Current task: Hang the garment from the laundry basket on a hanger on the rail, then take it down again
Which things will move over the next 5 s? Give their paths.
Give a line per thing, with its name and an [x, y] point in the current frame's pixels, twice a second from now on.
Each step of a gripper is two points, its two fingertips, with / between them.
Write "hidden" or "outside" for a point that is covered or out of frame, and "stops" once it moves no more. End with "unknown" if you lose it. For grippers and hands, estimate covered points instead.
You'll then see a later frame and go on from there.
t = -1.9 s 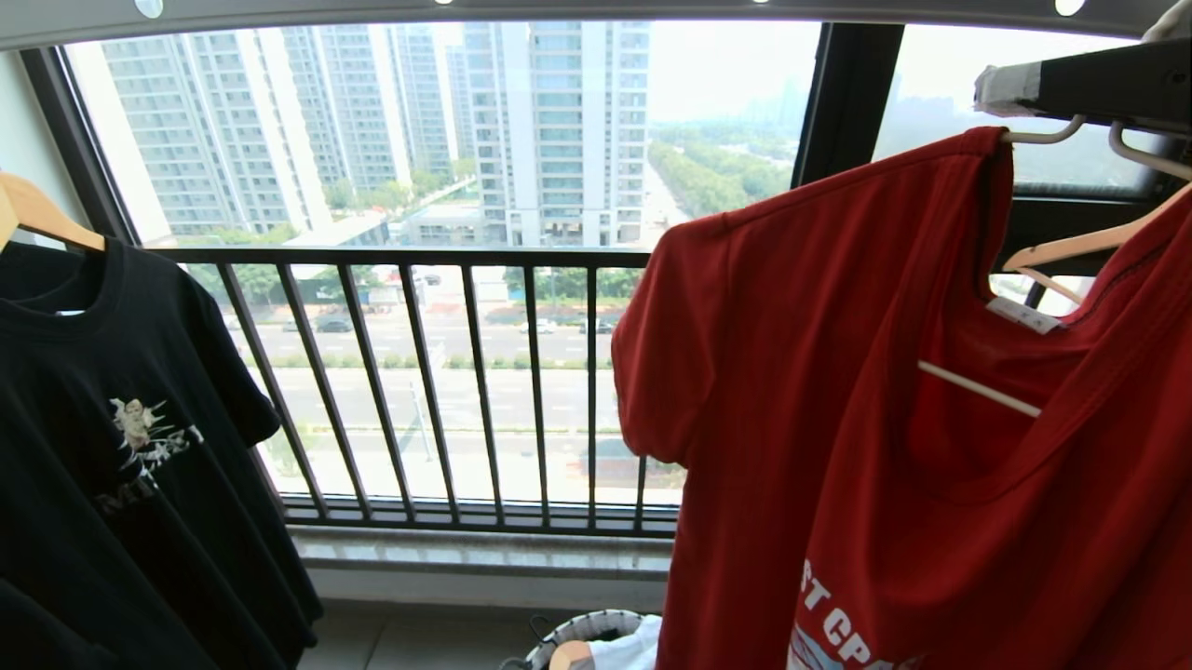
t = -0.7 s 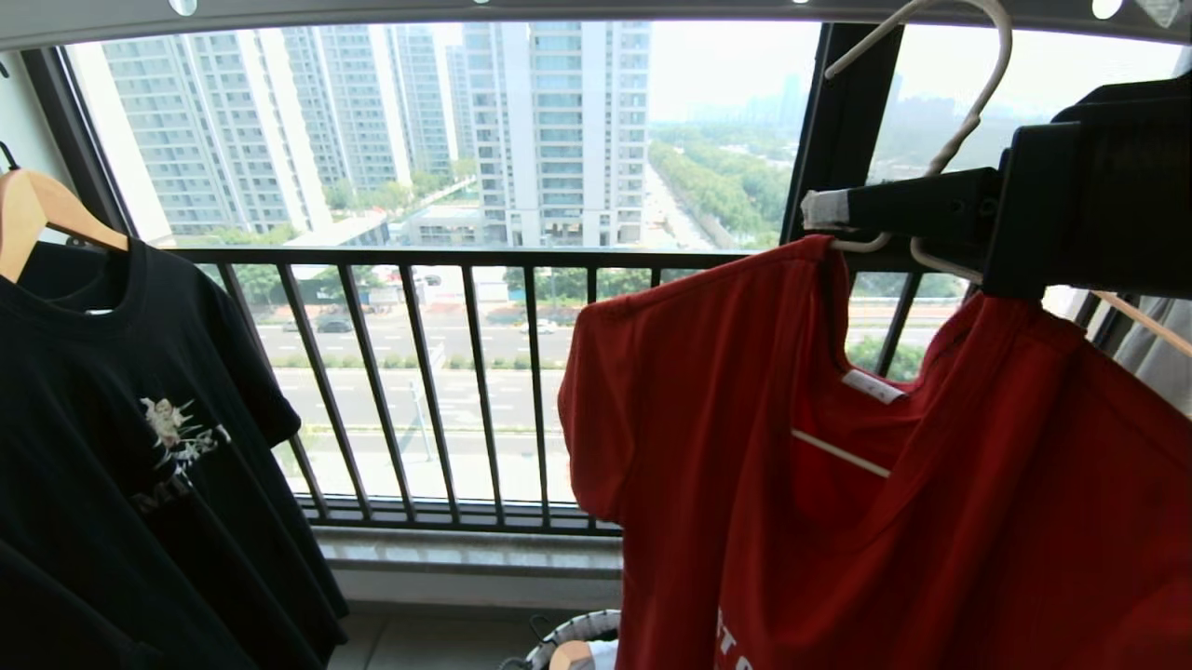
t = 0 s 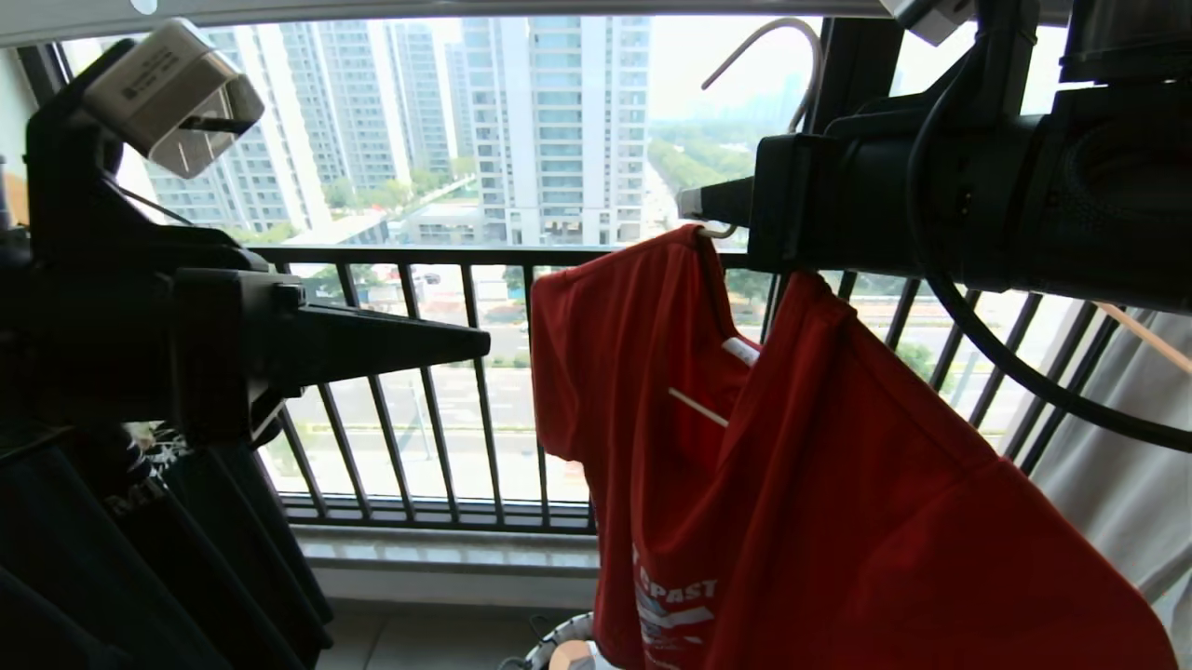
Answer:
red T-shirt: [797, 506] [741, 506] [714, 513] [718, 512] [719, 509] [725, 508] [733, 508] [734, 506] [739, 501] [731, 504] [722, 506]
white wire hanger: [775, 324] [707, 318] [675, 326] [677, 326] [681, 322] [685, 319] [690, 318] [698, 311] [705, 306] [706, 319] [712, 328]
robot's left gripper: [479, 330]/[485, 333] [533, 344]/[603, 360] [515, 316]/[611, 337] [514, 316]/[601, 335] [547, 327]/[550, 328] [539, 319]/[543, 320] [521, 320]/[568, 332] [507, 319]/[592, 342] [536, 327]/[556, 332] [534, 315]/[537, 316] [514, 265]/[518, 265]
robot's right gripper: [687, 209]/[694, 209] [610, 199]/[619, 199] [581, 212]/[590, 211] [583, 209]/[592, 208] [589, 205]/[598, 205] [594, 205]/[603, 204] [594, 201]/[603, 201] [600, 193]/[609, 193] [607, 185]/[616, 185] [611, 187]/[620, 187] [620, 217]/[629, 216]

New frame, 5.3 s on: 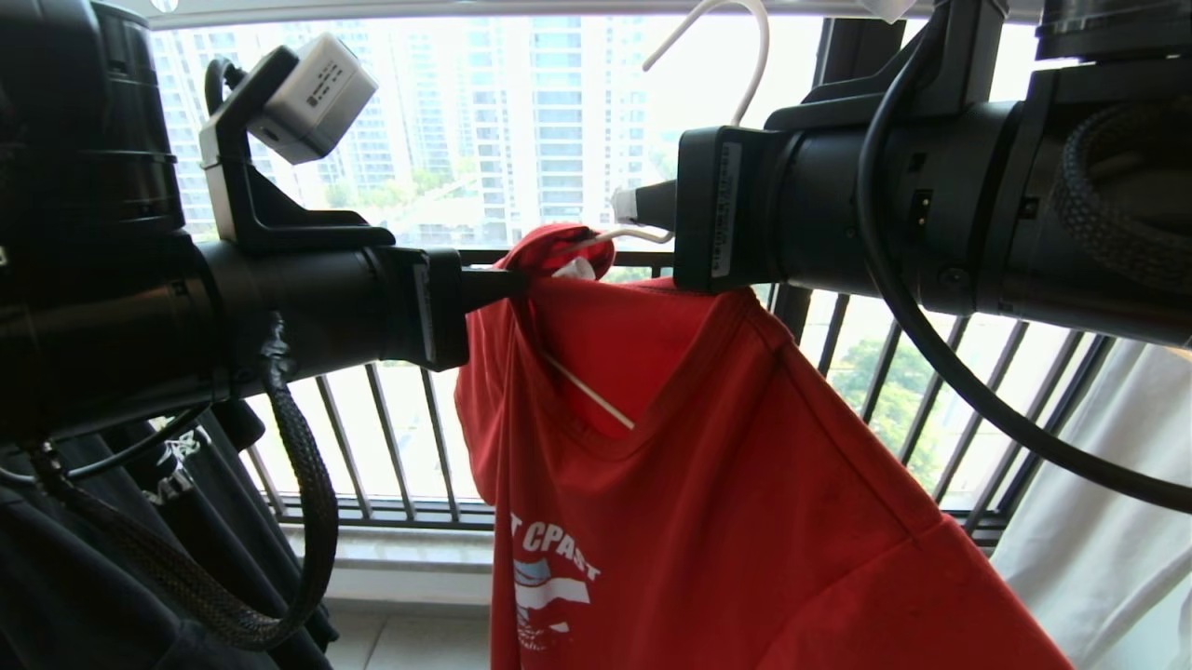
red T-shirt: [717, 506] [730, 508] [743, 509] [752, 509] [751, 509] [733, 513] [733, 511] [743, 507] [712, 499] [711, 501] [686, 512]
white wire hanger: [719, 329] [720, 327] [722, 325] [724, 321] [731, 325] [749, 351] [767, 357] [786, 354] [777, 357] [765, 363] [731, 360]
robot's left gripper: [516, 271]/[519, 271] [499, 290]/[562, 301] [498, 301]/[588, 318] [489, 302]/[584, 321] [498, 296]/[549, 305] [495, 275]/[498, 275] [502, 287]/[505, 288] [496, 271]/[499, 271] [474, 237]/[476, 236] [486, 249]/[488, 247] [505, 273]/[507, 271]
robot's right gripper: [624, 213]/[633, 212] [626, 205]/[634, 205] [623, 205]/[631, 204] [625, 201]/[634, 200] [625, 202]/[634, 201] [638, 215]/[646, 215] [690, 256]/[699, 255] [712, 228]/[720, 227] [712, 245]/[720, 244] [709, 250]/[717, 249] [682, 269]/[690, 267]

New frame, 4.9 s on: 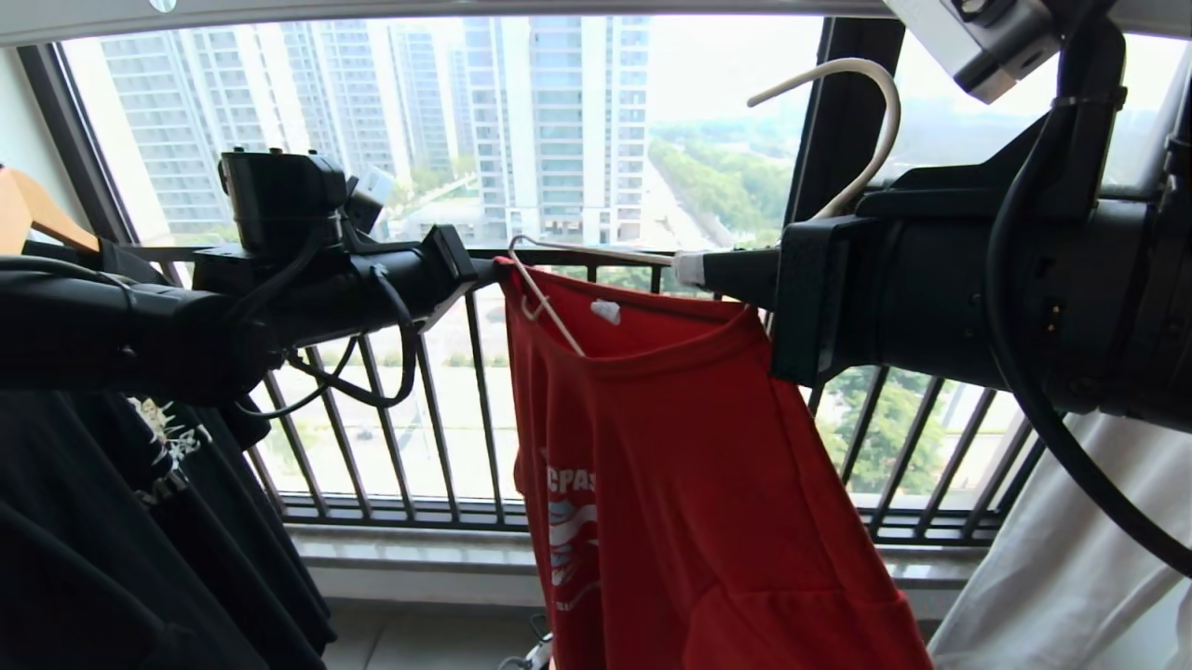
red T-shirt: [689, 510] [677, 517] [671, 533] [644, 546] [597, 543] [550, 541] [542, 557] [554, 582] [566, 607] [573, 626] [572, 635]
white wire hanger: [738, 376] [713, 315] [689, 316] [685, 325] [691, 329] [697, 334] [717, 333] [744, 331] [771, 328] stops
robot's left gripper: [503, 267]/[504, 265] [524, 291]/[526, 290] [555, 314]/[557, 313] [601, 355]/[604, 354] [585, 309]/[589, 308] [560, 304]/[563, 303] [590, 368]/[593, 368] [579, 416]/[582, 417] [584, 476]/[586, 477] [565, 513]/[567, 515] [558, 530]/[562, 533]
robot's right gripper: [686, 272]/[694, 271] [668, 217]/[676, 216] [660, 219]/[667, 219] [656, 211]/[663, 210] [655, 240]/[662, 239] [672, 257]/[679, 255] [724, 246]/[731, 245] [752, 244]/[758, 243] [768, 240]/[774, 239] stops

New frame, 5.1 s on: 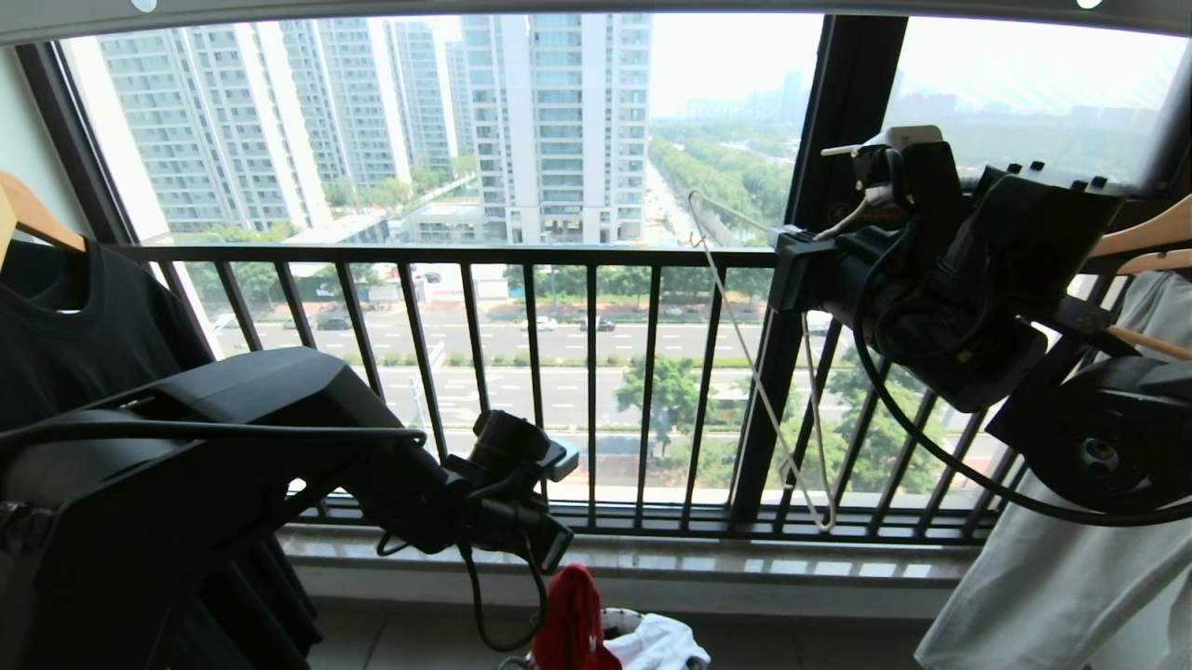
red T-shirt: [572, 636] [568, 663] stops
white wire hanger: [778, 326] [778, 326] [777, 332] [780, 344] [792, 328] [808, 273] [794, 235] [774, 222] [764, 229] [755, 227] [757, 236]
robot's left gripper: [553, 526]/[568, 537] [544, 515]/[579, 540] [558, 501]/[561, 502] [557, 452]/[560, 454] [547, 369]/[550, 370] [518, 291]/[521, 291] [497, 233]/[501, 233] [486, 221]/[490, 220] [473, 205]/[476, 204] stops
robot's right gripper: [772, 239]/[778, 238] [772, 240]/[778, 239] [770, 245]/[776, 244] [767, 254]/[773, 253] [766, 237]/[773, 235] [783, 143]/[791, 141] [768, 107]/[776, 105] [743, 103]/[751, 101] [740, 116]/[748, 114] [725, 126]/[732, 124] [710, 139]/[717, 136]

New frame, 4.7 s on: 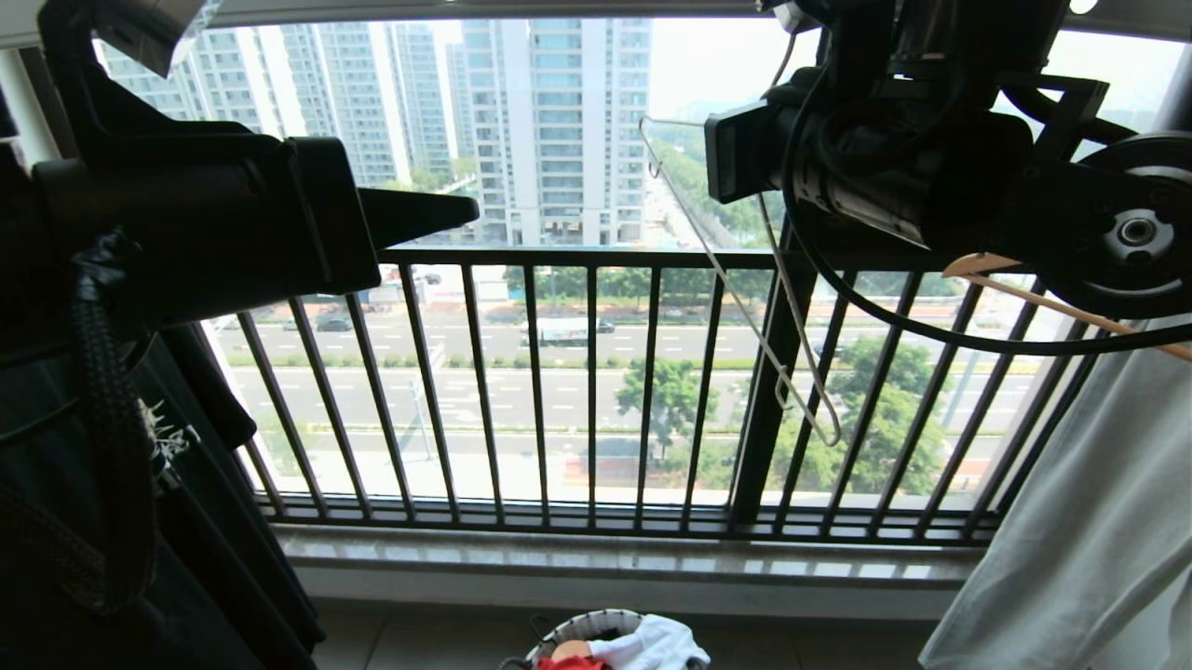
white wire hanger: [749, 229] [761, 239] [768, 241] [775, 241] [782, 242] [772, 223] [796, 237] [822, 254] [844, 262] [790, 252] [788, 240]
robot's left gripper: [468, 200]/[471, 199] [466, 199]/[470, 198] [468, 201]/[471, 200] [468, 201]/[471, 200] [468, 200]/[471, 200] [467, 200]/[471, 199] [468, 201]/[471, 200] [469, 202]/[472, 201] [470, 209]/[473, 209] [468, 207]/[472, 206] [431, 217]/[434, 217]
robot's right gripper: [716, 130]/[723, 128] [712, 143]/[719, 140] [715, 168]/[721, 164] [720, 159]/[727, 155] [720, 144]/[727, 140] [714, 125]/[721, 121] [715, 147]/[722, 144] [699, 155]/[751, 127] [728, 177]/[822, 125] [998, 106]/[1100, 55] outside

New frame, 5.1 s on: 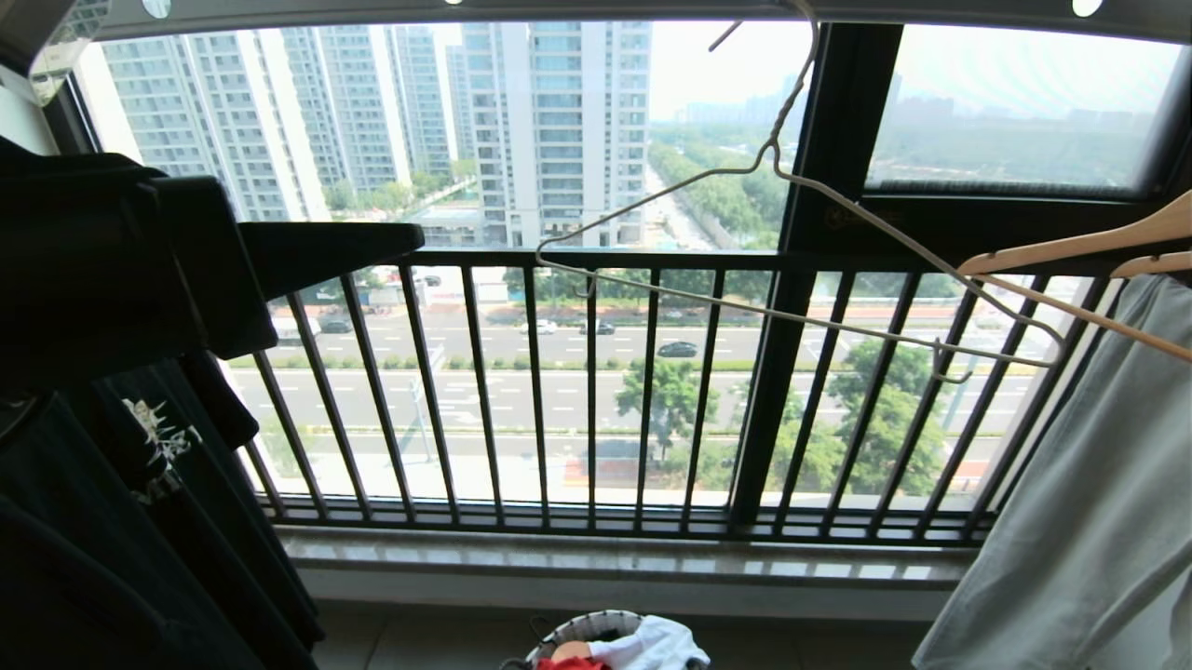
white wire hanger: [788, 238] [761, 247] [768, 251] [790, 257] [800, 262] [804, 267] [784, 270] [772, 274] [777, 276] stops
robot's left gripper: [414, 225]/[417, 225] [43, 310]/[45, 310] outside outside outside stops

